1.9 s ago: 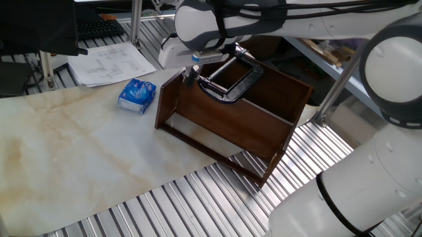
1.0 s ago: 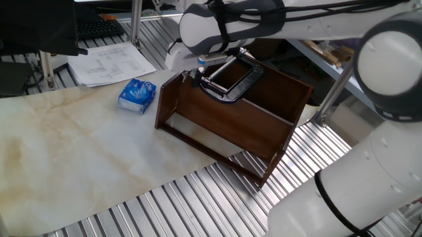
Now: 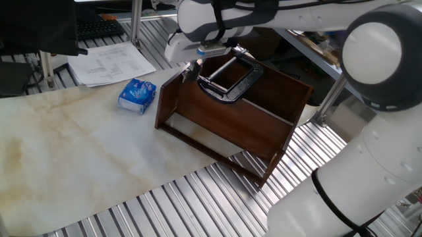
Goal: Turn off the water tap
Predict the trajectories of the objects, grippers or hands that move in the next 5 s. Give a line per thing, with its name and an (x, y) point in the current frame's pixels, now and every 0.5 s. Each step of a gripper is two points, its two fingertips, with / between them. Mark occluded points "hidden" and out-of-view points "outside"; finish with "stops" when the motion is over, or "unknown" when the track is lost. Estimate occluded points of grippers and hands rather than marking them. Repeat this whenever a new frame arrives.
gripper: (192, 79)/(192, 79) (189, 79)/(189, 79) (189, 77)/(189, 77) (188, 76)/(188, 76) (187, 73)/(187, 73) (186, 72)/(186, 72) (185, 70)/(185, 70) (181, 70)/(181, 70) (180, 69)/(180, 69) stops

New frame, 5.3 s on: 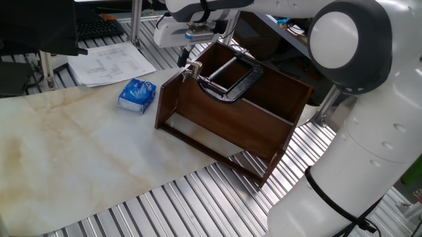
gripper: (181, 66)/(181, 66) (182, 66)/(182, 66) (182, 66)/(182, 66) (183, 64)/(183, 64) (184, 64)/(184, 64) (184, 63)/(184, 63) (184, 62)/(184, 62) (185, 62)/(185, 62) (183, 67)/(183, 67) (186, 68)/(186, 68) (194, 70)/(194, 70)

